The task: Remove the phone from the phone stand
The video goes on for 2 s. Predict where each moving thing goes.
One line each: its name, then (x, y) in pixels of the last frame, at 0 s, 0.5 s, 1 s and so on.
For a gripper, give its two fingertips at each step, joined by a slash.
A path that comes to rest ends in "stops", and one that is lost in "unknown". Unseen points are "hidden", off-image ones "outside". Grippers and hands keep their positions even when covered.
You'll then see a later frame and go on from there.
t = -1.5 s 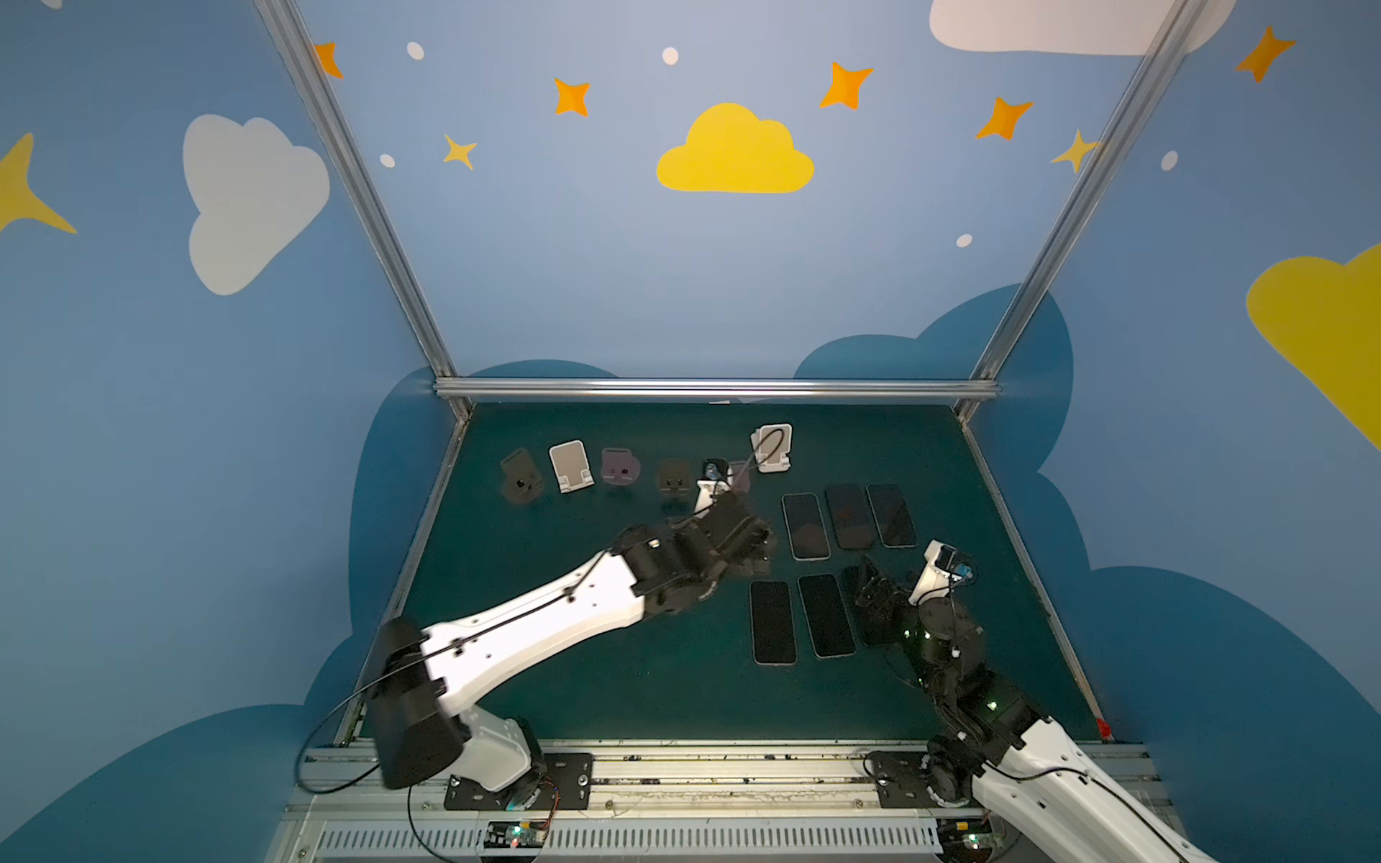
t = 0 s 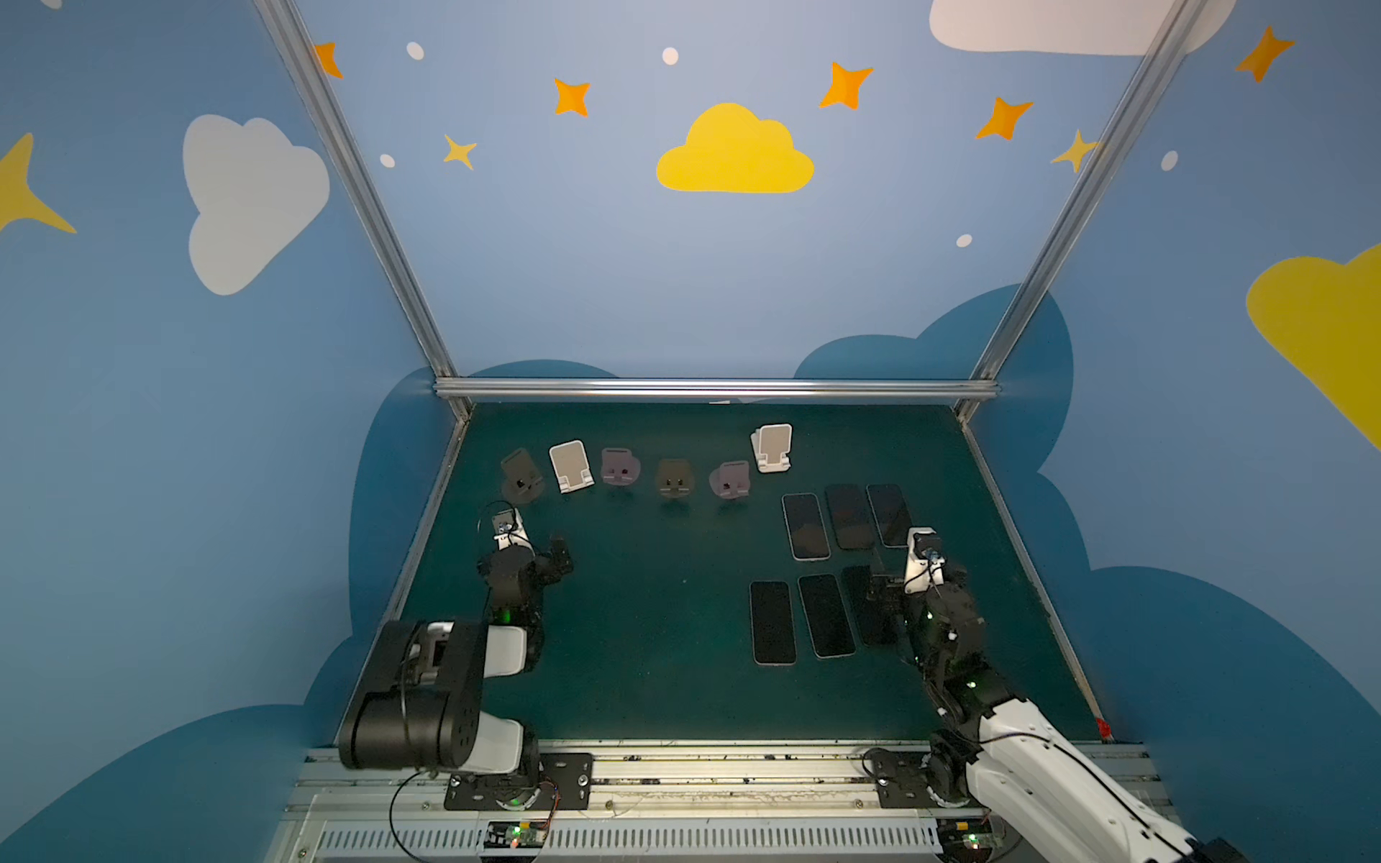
left gripper: (498, 516)/(516, 513) (511, 490)/(527, 488) stops
right gripper: (913, 533)/(934, 535) (906, 506)/(925, 506) (911, 483)/(934, 485) stops

